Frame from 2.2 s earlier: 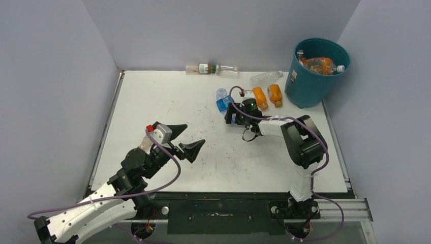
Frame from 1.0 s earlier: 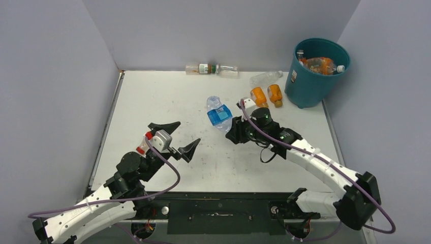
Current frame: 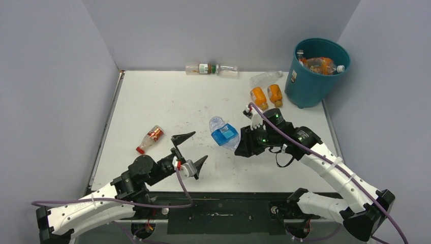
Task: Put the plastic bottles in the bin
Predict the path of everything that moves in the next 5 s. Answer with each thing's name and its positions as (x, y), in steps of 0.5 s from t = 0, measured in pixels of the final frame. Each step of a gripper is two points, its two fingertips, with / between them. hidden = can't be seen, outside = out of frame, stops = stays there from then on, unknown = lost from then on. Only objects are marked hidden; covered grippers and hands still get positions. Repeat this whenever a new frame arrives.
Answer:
clear bottle with blue label: (225, 134) (210, 152) (205, 154) (202, 156) (204, 148) (208, 145) (210, 147) (210, 151) (226, 124) (274, 60) (307, 52)
robot's left gripper: (196, 133)/(208, 155) (208, 145)/(211, 164) (208, 150)/(209, 162) (208, 156)/(208, 157) (214, 156)/(214, 159) (218, 149)/(219, 152) (217, 151)/(218, 153) (216, 152)/(217, 155) (204, 136)/(214, 159) (202, 133)/(214, 155) (201, 132)/(213, 154)
robot's right gripper: (236, 153)/(241, 150) (224, 168)/(229, 164) (217, 170)/(222, 166) (212, 174)/(225, 162) (235, 147)/(248, 134) (216, 142)/(230, 128) (203, 140)/(215, 125) (200, 133)/(204, 128) (218, 104)/(226, 99) (283, 27)/(295, 29) (333, 27)/(342, 33)

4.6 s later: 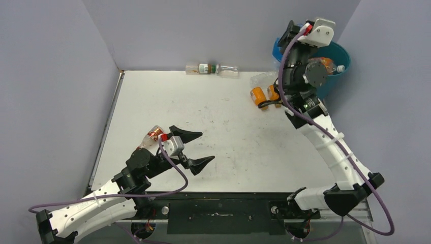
clear bottle with blue label: (281, 51) (312, 53) (312, 65) (287, 61) (226, 114) (217, 135) (214, 139) (211, 133) stops
robot's left gripper: (202, 134)/(214, 155) (201, 132)/(213, 154) (201, 132)/(213, 154) (200, 132)/(213, 154) (192, 126)/(208, 144) (205, 132)/(217, 151) (214, 144)/(215, 146) (211, 139)/(212, 140) stops
robot's right gripper: (293, 22)/(304, 25) (336, 27)/(344, 32) (323, 36)/(330, 41) (301, 37)/(309, 41) (219, 89)/(224, 88) (208, 114)/(211, 109) (202, 121)/(208, 112) (248, 64)/(276, 63) (279, 66)/(300, 66) (291, 58)/(312, 60) (295, 63)/(308, 64)

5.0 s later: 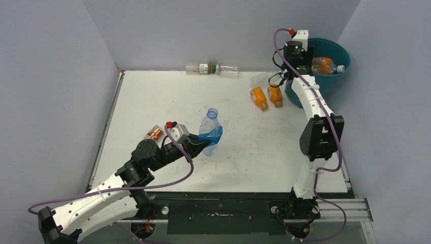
clear bottle with blue label: (210, 133) (211, 133) (211, 133) (211, 133) (211, 133) (211, 134) (211, 134) (211, 134) (211, 135) (212, 136) (214, 143)
teal bin: (316, 72) (321, 73) (321, 75) (321, 79) (302, 79) (289, 83) (281, 92) (270, 101) (263, 100) stops
small orange bottle: (259, 98) (259, 98) (259, 98) (259, 98) (255, 99) (246, 107) (237, 123) (234, 135) stops
small orange bottle: (275, 95) (275, 95) (275, 95) (275, 95) (265, 93) (250, 93) (235, 97) (224, 99) stops
robot's left gripper: (210, 139)/(211, 140) (210, 139)/(211, 140) (210, 139)/(211, 140) (210, 140)/(211, 141) (210, 140)/(211, 141) (210, 139)/(211, 141) (210, 140)/(211, 141) (210, 140)/(211, 141) (210, 141)/(211, 142) (211, 141)/(211, 143) (214, 149)/(214, 151)
robot's right gripper: (295, 63)/(308, 64) (296, 62)/(303, 62) (294, 61)/(297, 62) (295, 60)/(298, 61) (280, 58)/(282, 58) (255, 60)/(257, 59) (246, 72)/(248, 71) (240, 93)/(242, 91) (232, 94)/(234, 93) (225, 93)/(244, 84) (242, 102)/(263, 89)

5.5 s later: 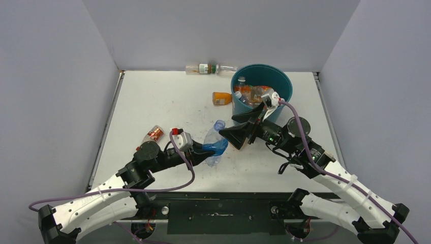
clear bottle with blue label: (215, 143) (216, 146) (227, 116) (256, 92) (280, 78) (279, 86) (279, 88) stops
robot's left gripper: (215, 150)/(215, 151) (215, 151)/(216, 152) (205, 136)/(215, 158) (197, 129)/(211, 149) (197, 129)/(211, 149) (197, 129)/(211, 149) (197, 128)/(211, 147) (208, 136)/(220, 156) (213, 139)/(221, 159) (210, 139)/(220, 160) (210, 142)/(220, 164)
robot's right gripper: (219, 130)/(232, 116) (206, 132)/(212, 124) (215, 105)/(222, 99) (281, 44)/(291, 45) (282, 55)/(291, 56) (274, 75)/(281, 75) (269, 69)/(291, 73) (273, 114)/(292, 112) (258, 143)/(270, 144) (239, 154)/(251, 159) (243, 141)/(254, 148)

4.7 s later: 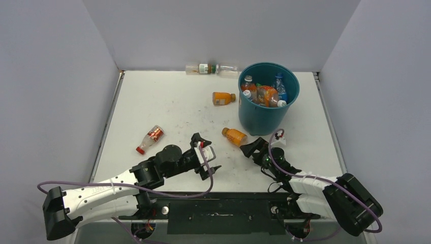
small orange bottle: (235, 137) (235, 136) (234, 134) (233, 131) (228, 132) (226, 132) (227, 131) (231, 136) (220, 151) (217, 155) (214, 158)
robot's left gripper: (211, 143)/(221, 165) (210, 142)/(220, 164) (210, 143)/(220, 165) (211, 144)/(221, 166) (213, 146)/(221, 168) (213, 146)/(221, 168) (213, 146)/(222, 169) (212, 146)/(222, 168) (204, 135)/(218, 153) (201, 141)/(208, 157) (203, 149)/(209, 163)
robot's right gripper: (241, 147)/(253, 153) (240, 138)/(250, 145) (238, 136)/(246, 143) (233, 133)/(242, 140) (233, 129)/(239, 136) (224, 131)/(232, 138) (223, 135)/(229, 139) (228, 141)/(232, 145) (221, 159)/(226, 157) (216, 175)/(222, 167) (214, 173)/(221, 164)

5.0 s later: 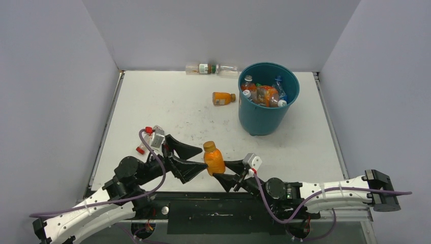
small orange bottle: (213, 158) (213, 154) (209, 153) (206, 144) (201, 129) (199, 130) (203, 125) (241, 94) (275, 70) (266, 75) (265, 78)
robot's left gripper: (202, 149)/(207, 163) (205, 150)/(212, 162) (213, 155)/(216, 161) (202, 137)/(208, 145) (202, 126)/(210, 137) (199, 127)/(207, 138) (198, 128)/(206, 139) (183, 120)/(201, 138) (184, 120)/(202, 136) (184, 121)/(203, 137) (188, 122)/(206, 138)
robot's right gripper: (214, 171)/(221, 162) (213, 168)/(220, 158) (211, 169)/(218, 159) (208, 168)/(222, 149) (207, 101)/(230, 88) (194, 123)/(213, 107) (194, 124)/(202, 118) (244, 72)/(256, 71) (286, 63)/(295, 67) (269, 67)/(276, 69) (259, 73)/(277, 77)

